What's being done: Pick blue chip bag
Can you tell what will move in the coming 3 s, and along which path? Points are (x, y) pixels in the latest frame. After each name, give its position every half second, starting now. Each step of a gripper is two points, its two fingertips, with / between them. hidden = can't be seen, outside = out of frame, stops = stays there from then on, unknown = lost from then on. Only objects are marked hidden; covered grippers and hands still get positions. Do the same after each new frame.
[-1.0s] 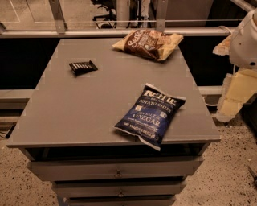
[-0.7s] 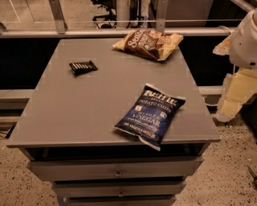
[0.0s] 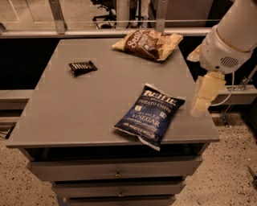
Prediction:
blue chip bag: (150, 116) (150, 116) (150, 116) (150, 115) (149, 110) (149, 103) (146, 93)
robot gripper: (196, 115)/(188, 59) (181, 116)/(174, 64) (170, 122)/(165, 75) (162, 123)/(158, 84) (156, 113)/(155, 92) (156, 105)/(157, 90) (155, 93)/(155, 79)

